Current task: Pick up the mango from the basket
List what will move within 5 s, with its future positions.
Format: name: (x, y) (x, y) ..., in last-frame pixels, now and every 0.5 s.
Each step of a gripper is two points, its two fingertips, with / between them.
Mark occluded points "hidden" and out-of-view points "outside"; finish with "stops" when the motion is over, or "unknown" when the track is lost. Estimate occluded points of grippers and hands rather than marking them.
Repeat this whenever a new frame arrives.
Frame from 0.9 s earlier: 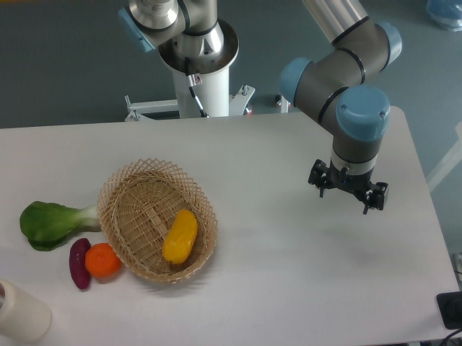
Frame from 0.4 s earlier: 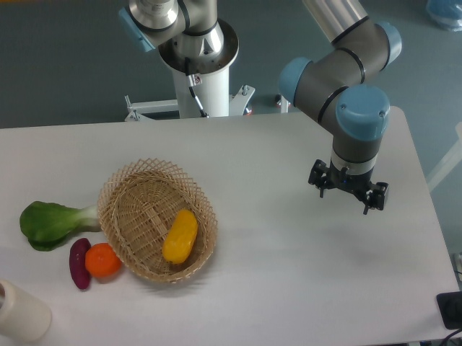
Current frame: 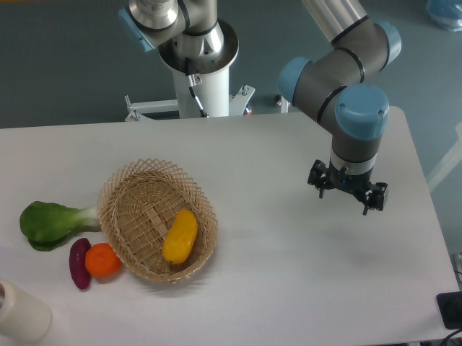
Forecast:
yellow mango: (180, 236) (180, 236) (180, 236) (180, 236) (180, 236) (180, 236) (180, 236) (180, 238) (179, 239) (189, 233) (223, 224)
gripper: (364, 211)/(324, 195) (359, 213)/(318, 199) (339, 222)/(297, 210) (294, 236)/(253, 224) (230, 245)/(192, 229) (203, 245)/(168, 228) (197, 246)/(162, 230) (192, 250)/(164, 238) (184, 252)/(172, 247) (193, 245)/(180, 240) (227, 234)/(213, 230)

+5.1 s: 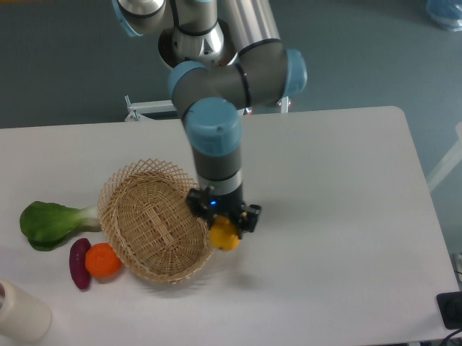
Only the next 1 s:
yellow mango: (227, 223) (268, 214) (310, 206)
gripper: (231, 233)/(218, 229) (285, 219)/(271, 216) (323, 213)/(309, 208)

